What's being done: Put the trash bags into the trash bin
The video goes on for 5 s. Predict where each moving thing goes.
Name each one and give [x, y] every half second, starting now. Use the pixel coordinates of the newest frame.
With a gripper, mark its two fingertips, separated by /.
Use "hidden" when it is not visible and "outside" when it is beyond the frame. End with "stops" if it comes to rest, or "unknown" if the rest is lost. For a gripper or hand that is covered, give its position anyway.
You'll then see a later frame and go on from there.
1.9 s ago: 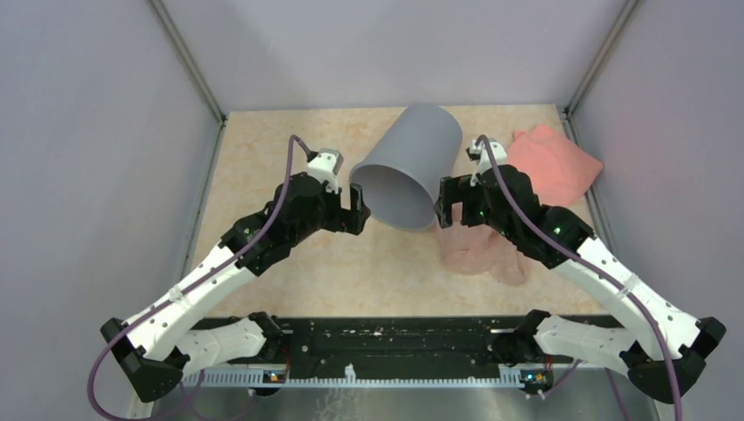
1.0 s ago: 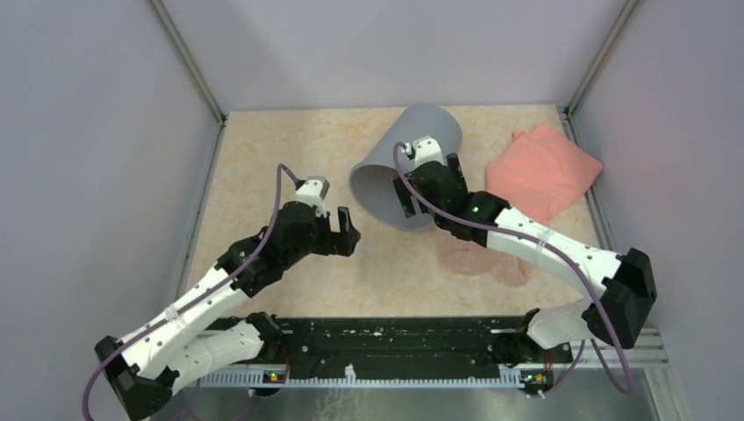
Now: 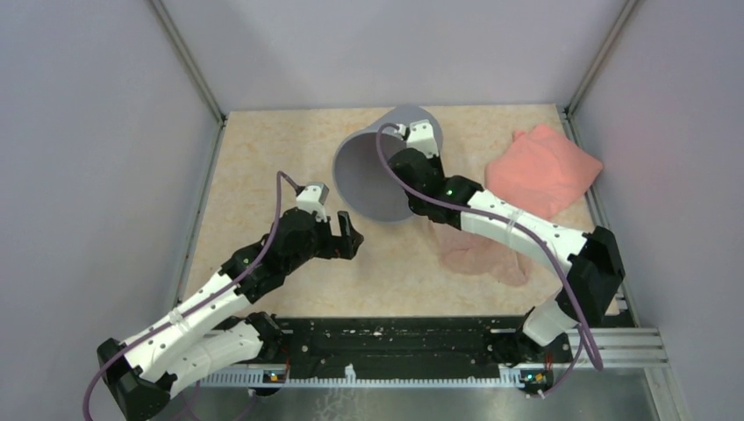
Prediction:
grey trash bin: [389, 163] [389, 163] [392, 142] [391, 129] stops
translucent pink trash bag: [489, 244] [489, 244] [489, 244] [489, 244] [489, 244] [489, 244] [489, 244] [489, 244] [489, 244] [476, 243] [432, 241]
robot's left gripper: [331, 233]/[361, 237] [330, 216]/[362, 220] [333, 217]/[364, 223] [332, 221]/[363, 227] [330, 224]/[362, 229] [339, 227]/[368, 234] [361, 235]/[388, 244] [394, 225]/[419, 231] [430, 220]/[451, 225] [441, 228]/[441, 228] [399, 229]/[399, 229]
robot's right gripper: [429, 169]/[432, 168] [436, 142]/[438, 142] [438, 125]/[440, 125] [433, 104]/[436, 105] [414, 96]/[445, 103] [436, 124]/[471, 129] [454, 203]/[488, 205] [472, 222]/[507, 227] [477, 223]/[512, 231] [473, 229]/[478, 230] [427, 229]/[431, 229]

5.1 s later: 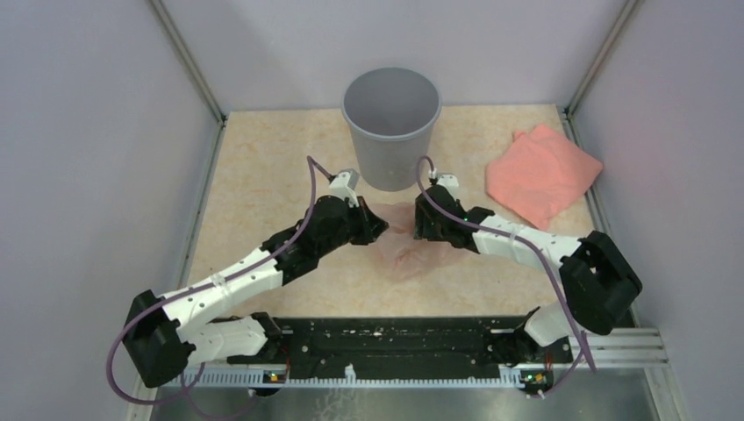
grey trash bin: [391, 126] [391, 126] [391, 126] [391, 126] [391, 126] [391, 126] [391, 126] [385, 122] [364, 112] [350, 107] [350, 107]
translucent pink trash bag: [418, 241] [407, 237] [400, 237] [420, 204] [475, 118] [441, 216] [457, 198] [460, 188] [443, 187] [429, 200] [419, 215]
robot's left gripper: [387, 224]/[387, 224] [352, 236]/[352, 236] [343, 232]/[343, 232] [349, 232]/[349, 232] [379, 168]/[379, 168] [396, 226]/[396, 226] [436, 188]/[436, 188] [444, 163]/[444, 163] [402, 144]/[402, 144] [396, 190]/[396, 190] [354, 227]/[354, 227]
robot's right gripper: [417, 229]/[437, 229] [452, 213]/[476, 218] [444, 227]/[465, 230] [446, 237]/[447, 237] [540, 122]/[540, 122] [475, 206]/[475, 206] [478, 195]/[478, 195] [474, 192]/[474, 192] [461, 202]/[461, 202] [481, 218]/[481, 218] [453, 222]/[471, 221]

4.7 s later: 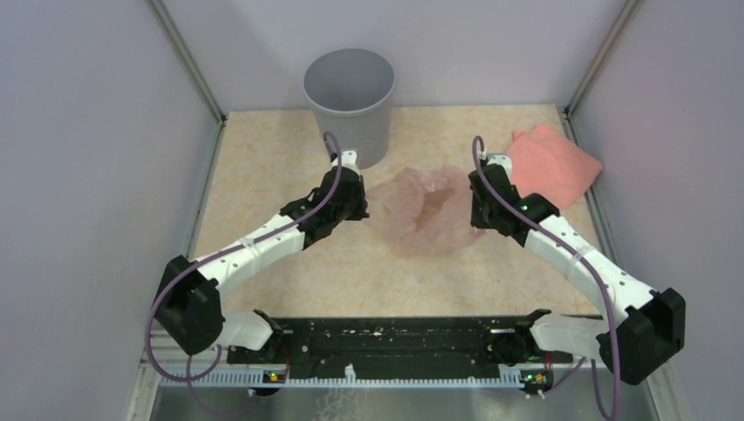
translucent pink trash bag: [427, 210] [413, 218] [408, 221] [468, 131] [471, 147] [473, 133] [463, 135] [433, 196] [469, 206] [504, 207] [506, 209]
robot's left gripper: [366, 204]/[366, 204] [346, 234]/[346, 234] [340, 234]/[340, 234] [402, 120]/[402, 120] [407, 223]/[407, 223] [373, 102]/[373, 102] [379, 239]/[379, 239] [378, 179]/[378, 179] [361, 169]/[392, 178] [350, 160]/[386, 166] [310, 132]/[347, 125]
robot's right gripper: [478, 216]/[480, 216] [455, 230]/[478, 231] [456, 235]/[477, 237] [495, 103]/[495, 103] [462, 246]/[463, 246] [618, 92]/[618, 92] [473, 230]/[473, 230] [499, 168]/[499, 168] [523, 147]/[524, 147] stops

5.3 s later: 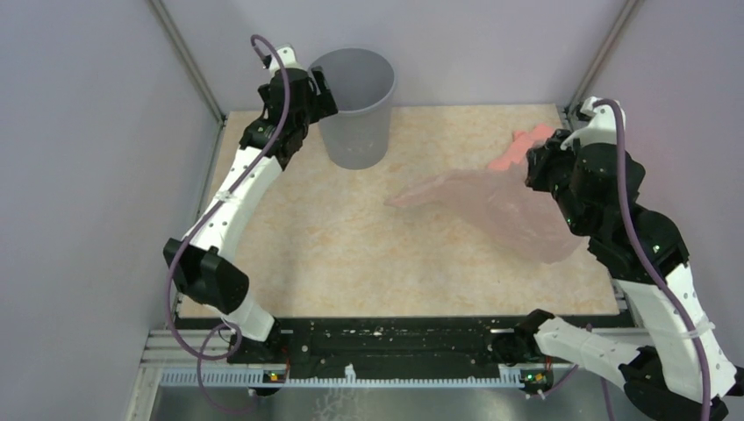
grey trash bin: [350, 107] [350, 107] [350, 107] [363, 120] [379, 155] [391, 177] [403, 193] stops
translucent pink trash bag: [507, 210] [507, 206] [507, 212] [522, 208] [542, 192] [552, 162] [551, 134] [534, 127] [517, 124] [499, 124] [479, 120]
robot's left gripper: [293, 109]/[327, 98] [296, 97]/[324, 89] [305, 102]/[321, 99] [319, 97]/[319, 97] [333, 125]/[334, 125] [348, 155]/[349, 155] [353, 161]/[367, 160] [339, 141]/[360, 149] [333, 123]/[358, 149] [343, 105]/[368, 133] [360, 108]/[360, 108]
robot's right gripper: [531, 150]/[531, 150] [535, 155]/[535, 155] [542, 153]/[542, 153] [553, 134]/[553, 134] [581, 95]/[581, 95] [647, 31]/[648, 31] outside outside outside outside outside

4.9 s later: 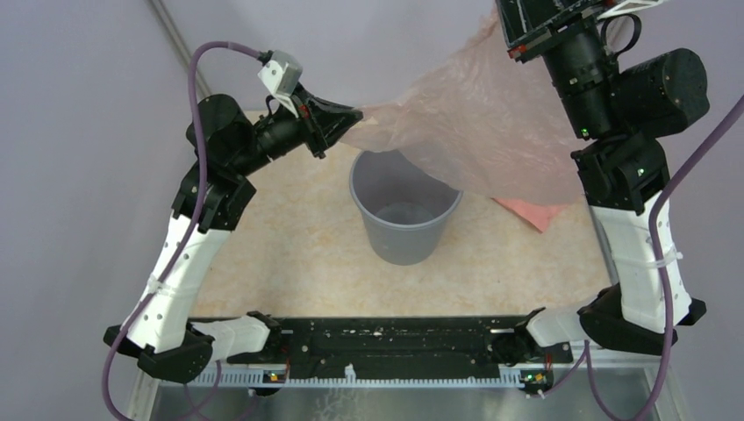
translucent pink trash bag: [482, 121] [461, 114] [427, 114] [416, 124] [418, 135] [415, 136] [414, 136] [415, 135] [393, 138] [394, 154] [393, 156]
robot's left gripper: [360, 111]/[360, 111] [341, 91]/[341, 91] [316, 87]/[316, 87] [327, 83]/[327, 83] [319, 71]/[319, 71] [313, 72]/[313, 72] [320, 79]/[320, 79] [324, 80]/[324, 80] [333, 85]/[333, 85] [341, 94]/[341, 94] [344, 94]/[344, 94]
robot's right gripper: outside outside outside [450, 24]/[451, 24] [444, 60]/[471, 54] [473, 110]/[507, 105] [484, 183]/[520, 181] [467, 182]/[491, 183] [424, 172]/[428, 171] [413, 186]/[431, 183] [430, 179]/[459, 174]

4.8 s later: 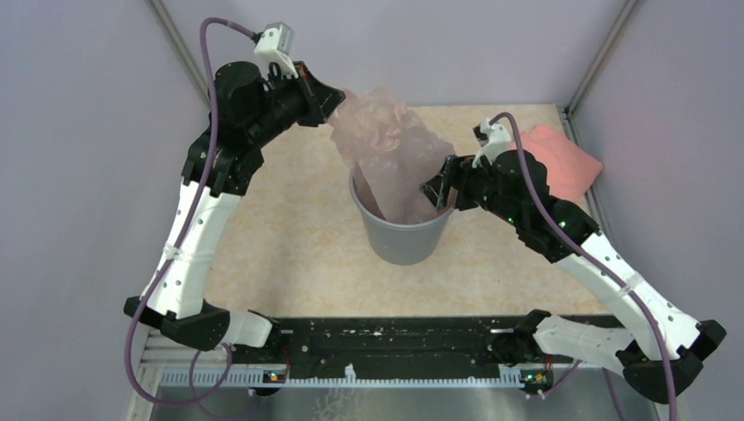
translucent pink trash bag: [393, 156] [394, 156] [399, 164] [398, 173] [401, 176] [402, 177] [402, 178] [401, 178] [399, 179] [398, 179] [407, 178]
robot's left gripper: [343, 93]/[343, 93] [346, 96]/[346, 96] [362, 109]/[362, 109] [368, 119]/[368, 119] [375, 124]/[375, 124] [372, 128]/[372, 128] [365, 142]/[365, 142] [367, 145]/[367, 145] [369, 147]/[369, 147] [367, 153]/[367, 153] [347, 150]/[347, 150]
robot's right gripper: [422, 185]/[449, 180] [433, 164]/[464, 153] [431, 178]/[438, 175] [438, 173]/[462, 165] [425, 180]/[445, 167] [451, 182]/[461, 179] [459, 202]/[481, 196] [429, 202]/[444, 202] [418, 190]/[429, 194] [419, 188]/[421, 190] [468, 188]/[468, 188]

